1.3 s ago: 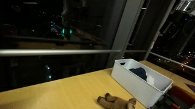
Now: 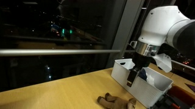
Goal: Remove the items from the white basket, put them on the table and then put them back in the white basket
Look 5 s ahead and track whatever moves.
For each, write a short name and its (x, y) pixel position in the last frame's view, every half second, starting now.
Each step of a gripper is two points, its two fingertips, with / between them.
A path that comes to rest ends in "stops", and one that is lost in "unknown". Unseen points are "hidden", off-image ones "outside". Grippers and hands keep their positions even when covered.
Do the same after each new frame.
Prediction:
brown plush toy: (118, 104) (118, 104) (117, 103) (116, 102) (117, 96) (121, 79) (132, 61) (147, 50) (151, 50) (145, 61) (139, 72)
gripper: (134, 77)/(129, 85) (128, 87)/(123, 97) (122, 94)/(116, 104) (119, 97)/(113, 105) (117, 96)/(114, 99) (119, 80)/(118, 80) (134, 51)/(133, 51) (151, 42)/(151, 42) (155, 46)/(152, 46) stops

